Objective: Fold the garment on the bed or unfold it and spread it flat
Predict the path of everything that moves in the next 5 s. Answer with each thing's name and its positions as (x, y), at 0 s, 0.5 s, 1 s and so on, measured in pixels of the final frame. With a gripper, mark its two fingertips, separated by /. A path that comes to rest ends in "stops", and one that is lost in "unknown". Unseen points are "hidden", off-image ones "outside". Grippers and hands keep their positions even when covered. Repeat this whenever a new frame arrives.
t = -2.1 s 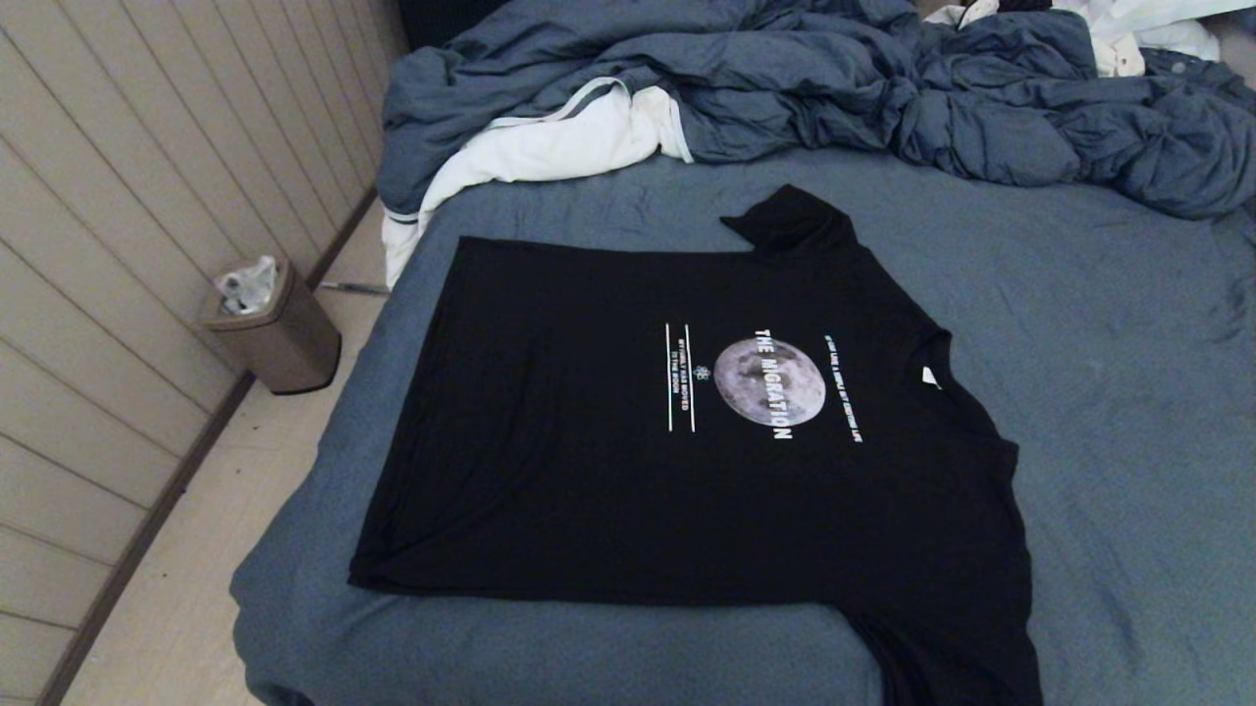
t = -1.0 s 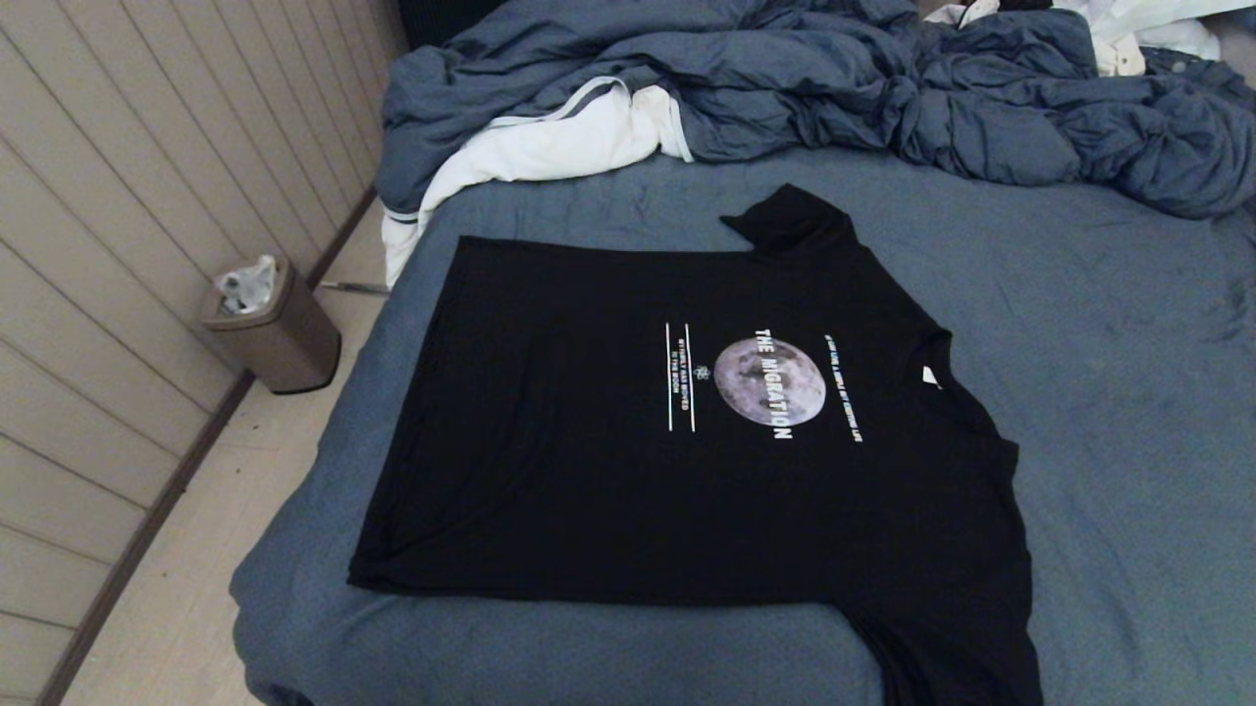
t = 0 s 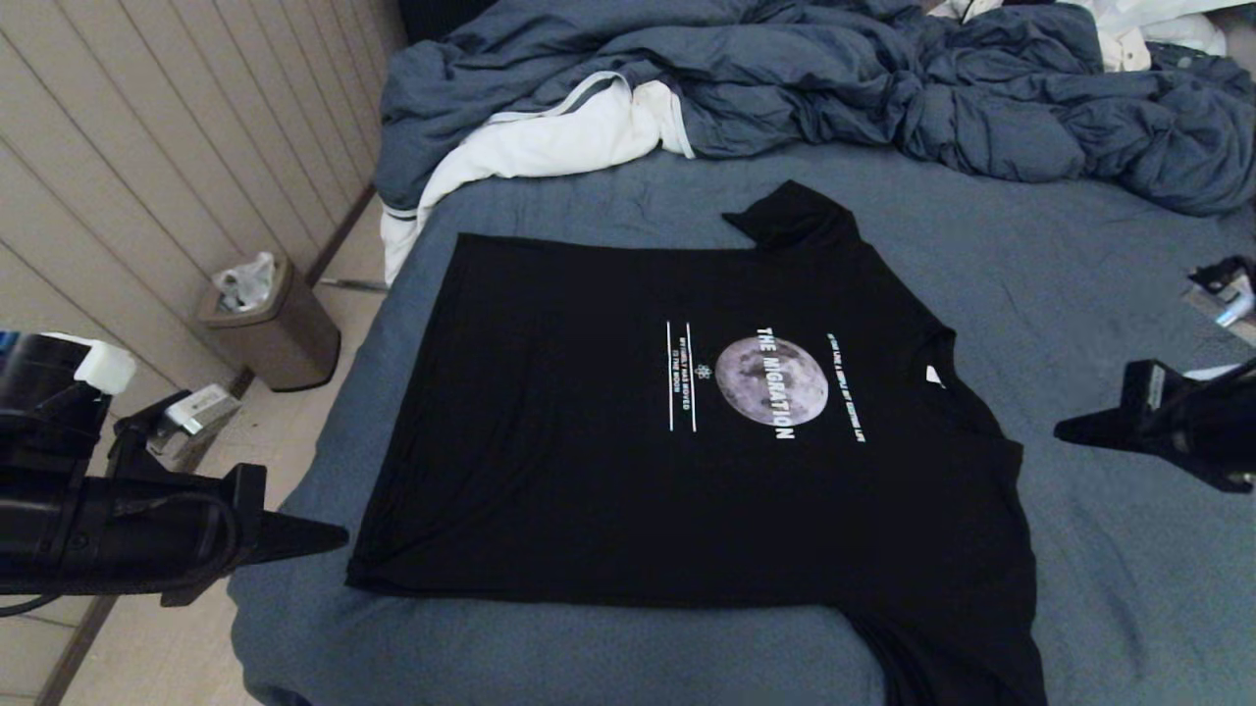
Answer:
robot's left gripper: (340, 541)/(342, 540) (343, 509)/(344, 508) (330, 526)/(367, 502) (344, 534)/(395, 498) (357, 554)/(414, 514) (383, 560)/(430, 530) (405, 549)/(406, 548) (398, 518)/(400, 517) (395, 505)/(396, 505) stops
robot's right gripper: (1060, 441)/(1063, 442) (1088, 402)/(1092, 403) (1086, 392)/(1089, 394) (1089, 401)/(1092, 402) (1089, 397)/(1092, 399) (1078, 399)/(1080, 401) (1076, 399)/(1079, 400) (1085, 440)/(1088, 442) (1085, 521)/(1089, 523) (1069, 539)/(1072, 541) (1056, 533)/(1059, 534)

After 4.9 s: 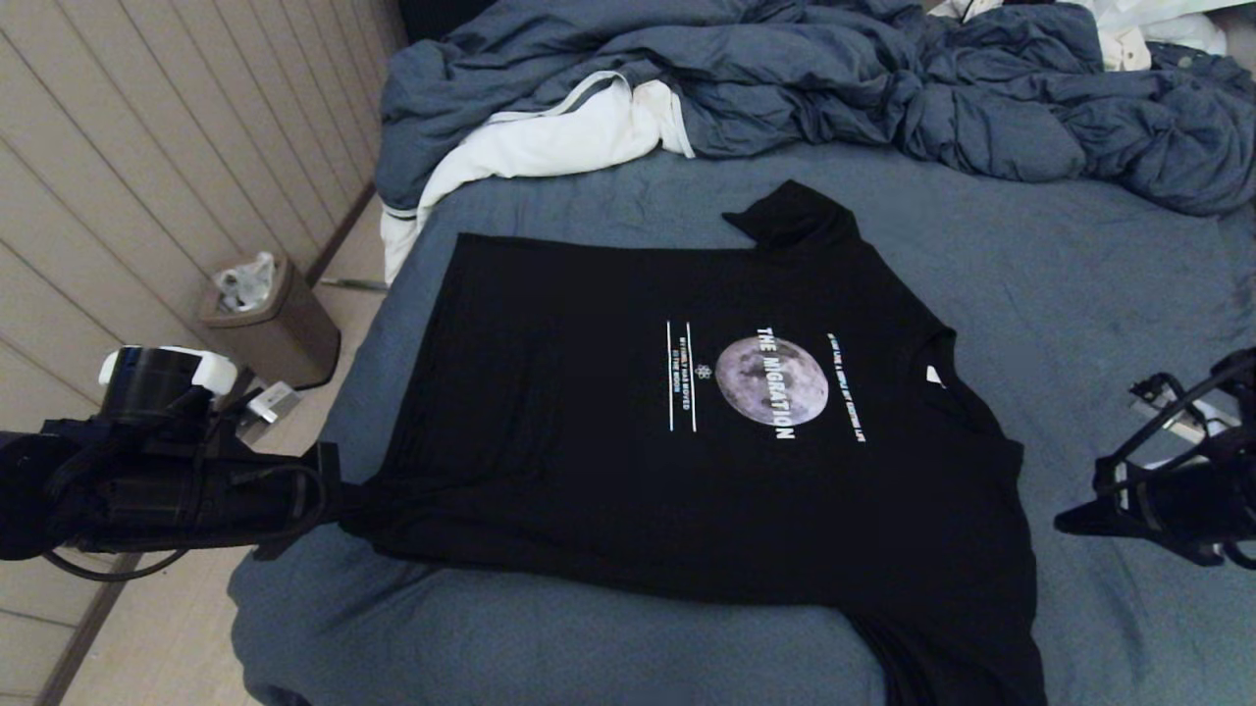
robot's left gripper: (390, 505)/(392, 504) (388, 509)/(390, 507) (388, 510)/(389, 509) (395, 511)/(396, 510) (398, 515)/(400, 514) (400, 513)/(401, 512) (403, 510)/(404, 509) (407, 503)/(409, 502) stops
robot's right gripper: (1058, 533)/(1061, 535) (1056, 536)/(1059, 537) (1028, 539)/(1073, 560) (982, 542)/(1045, 573) (982, 601)/(1054, 631) (975, 621)/(1050, 648) (971, 690)/(1045, 703) outside outside outside outside

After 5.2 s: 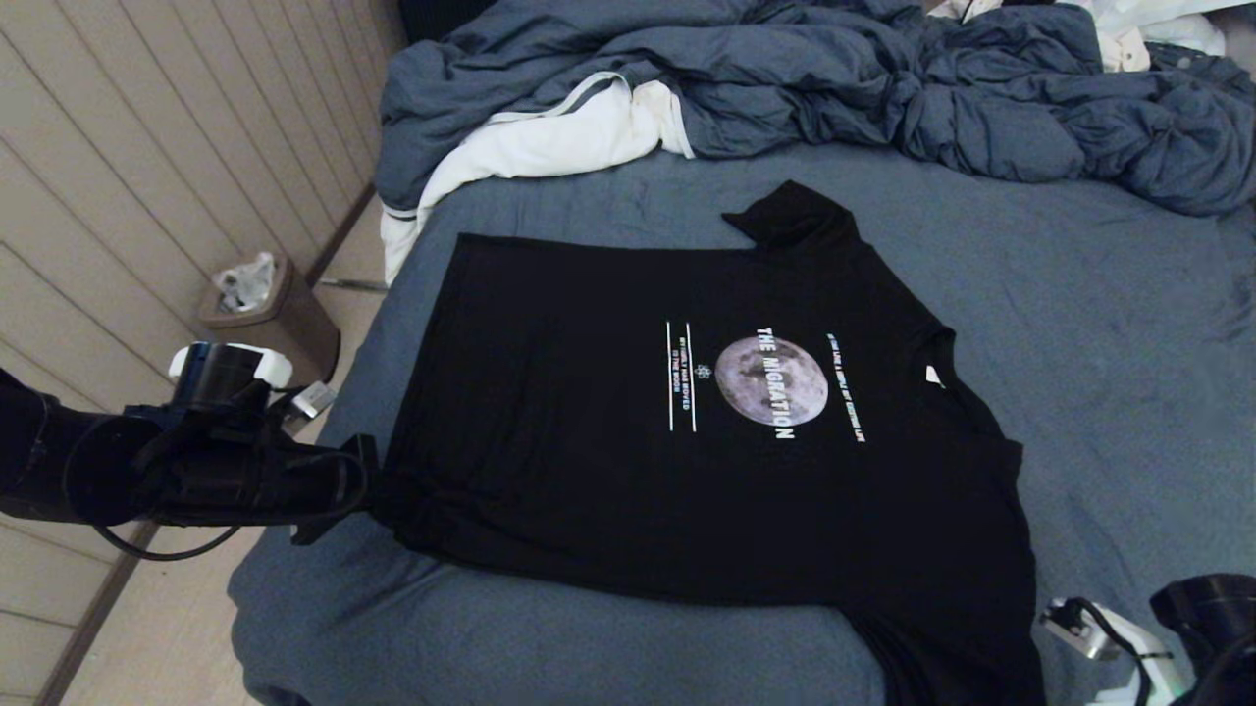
black t-shirt with moon print: (726, 428) (726, 428) (726, 428) (726, 426) (726, 425) (726, 424) (718, 409) (710, 394) (708, 379) (710, 365) (710, 356)
robot's left gripper: (415, 497)/(416, 496) (416, 496)/(417, 495) (417, 494)/(418, 493) (418, 495)/(419, 494) (419, 495)/(420, 494) (418, 495)/(419, 494) (418, 493)/(419, 492) (420, 482)/(421, 482) (416, 444)/(417, 443) (412, 408)/(413, 407) (423, 389)/(424, 388)
robot's right gripper: outside outside outside outside outside outside (933, 549)/(935, 549) (908, 472)/(910, 473) (906, 437)/(908, 438) (904, 411)/(906, 412) (896, 382)/(898, 383)

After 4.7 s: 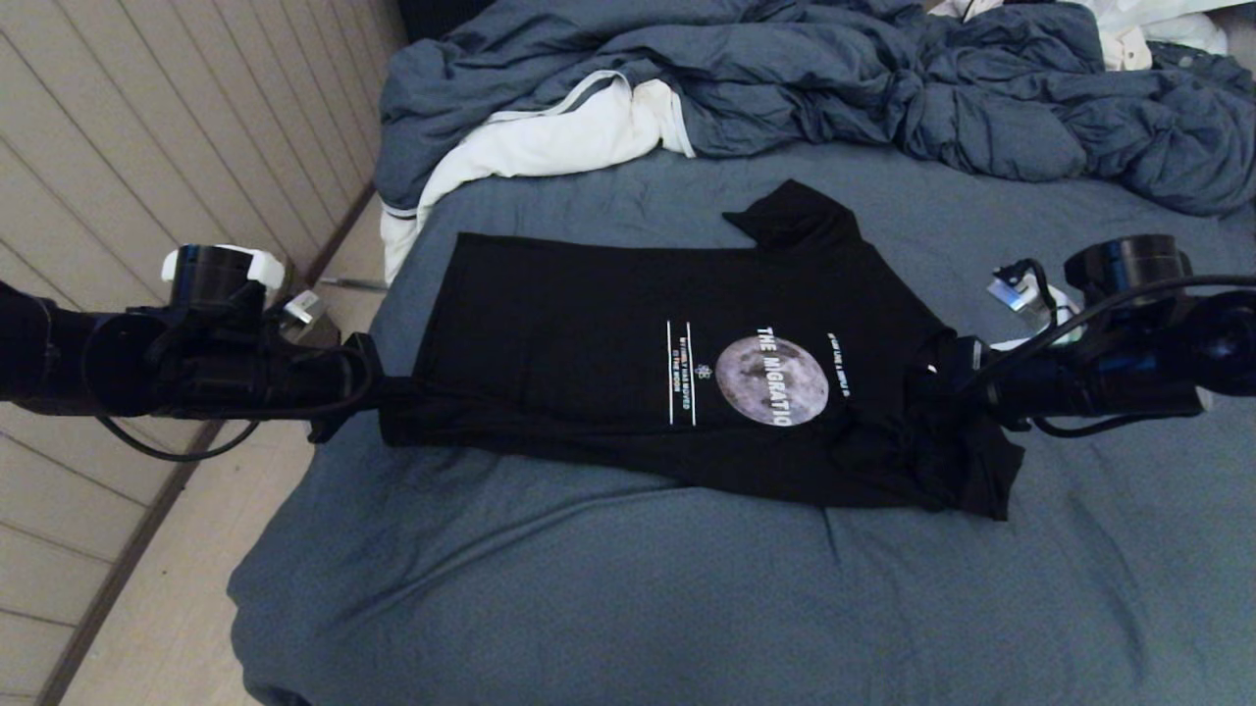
robot's left gripper: (417, 396)/(418, 395) (428, 372)/(429, 371) (434, 349)/(435, 348) (441, 350)/(442, 350) (433, 368)/(450, 350) (412, 354)/(450, 310) (386, 420)/(440, 369) (385, 449)/(445, 395) (383, 460)/(445, 405) (382, 467)/(445, 411) (381, 473)/(445, 417)
robot's right gripper: (900, 401)/(902, 402) (893, 372)/(895, 373) (887, 357)/(889, 358) (883, 345)/(884, 346) (878, 348)/(880, 349) (880, 349)/(882, 350) (880, 350)/(882, 351) (876, 357)/(878, 358) (875, 355)/(877, 356) (866, 354)/(884, 365) (858, 325)/(898, 352)

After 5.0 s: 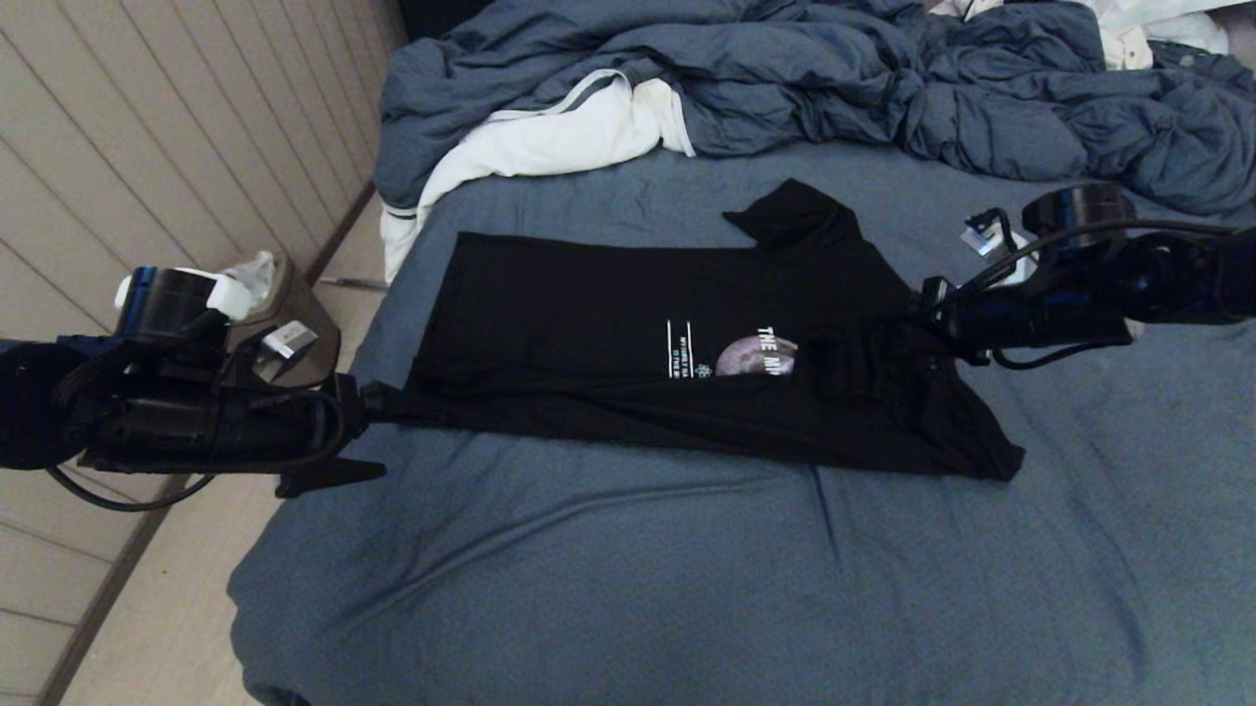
robot's left gripper: (381, 473)/(445, 417) (389, 471)/(450, 415) (393, 477)/(455, 421) (393, 479)/(456, 423) (406, 461)/(435, 435) (418, 452)/(419, 450) (417, 453)/(419, 451) (419, 455)/(420, 453) (420, 460)/(421, 459) stops
robot's right gripper: (858, 325)/(898, 352) (860, 310)/(907, 344) (866, 331)/(922, 356) (859, 343)/(918, 362) (854, 354)/(913, 368) (844, 358)/(902, 372) (849, 368)/(895, 378) (876, 384)/(878, 384) (883, 413)/(884, 413) (876, 435)/(878, 435) (852, 404)/(854, 404)

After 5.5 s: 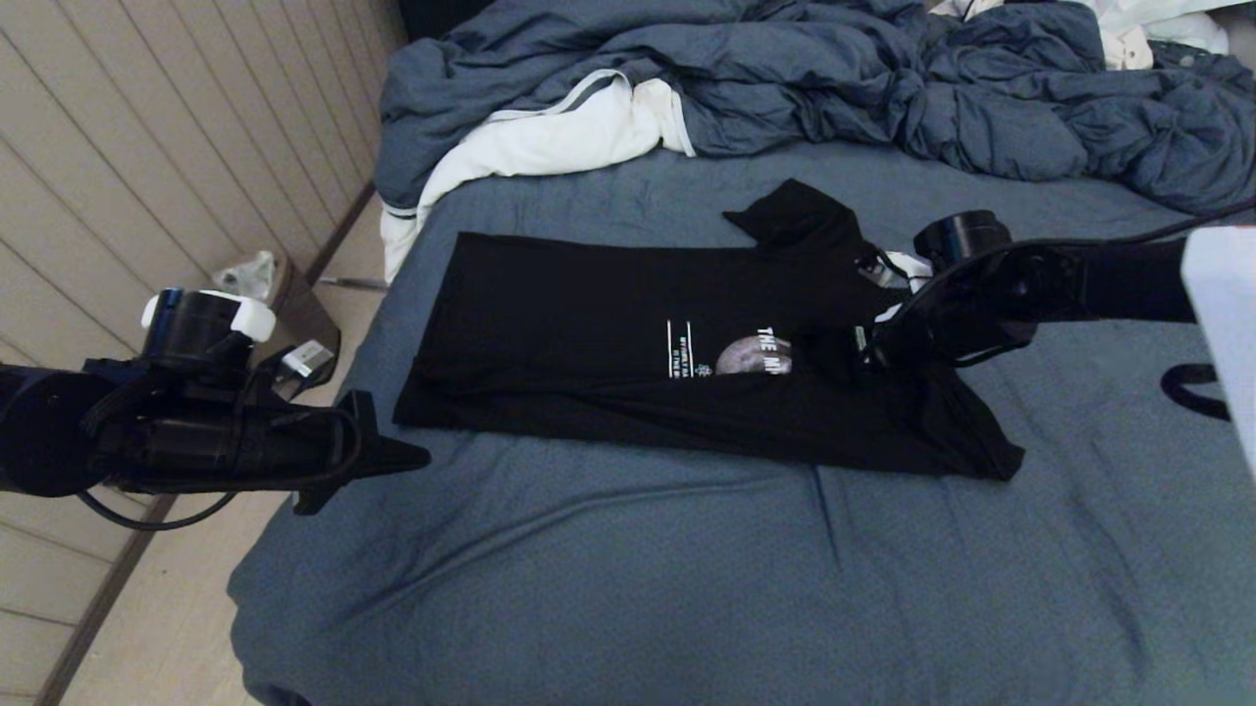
robot's left gripper: (427, 462)/(428, 461) (427, 463)/(428, 462) (427, 462)/(428, 461) (425, 396)/(426, 395) (470, 379)/(471, 378) (506, 412)/(507, 411) (509, 404)/(511, 403) (506, 370)/(507, 369) (509, 337)/(510, 337) (495, 295)/(496, 294) (457, 348)/(460, 345)
robot's right gripper: (836, 366)/(838, 366) (838, 292)/(841, 293) (893, 259)/(896, 260) (955, 285)/(958, 286) (953, 279)/(955, 280) (950, 282)/(953, 283) (959, 270)/(961, 271) (955, 268)/(958, 269) (956, 267)/(959, 268) (963, 260)/(965, 261) (967, 253)/(969, 254)

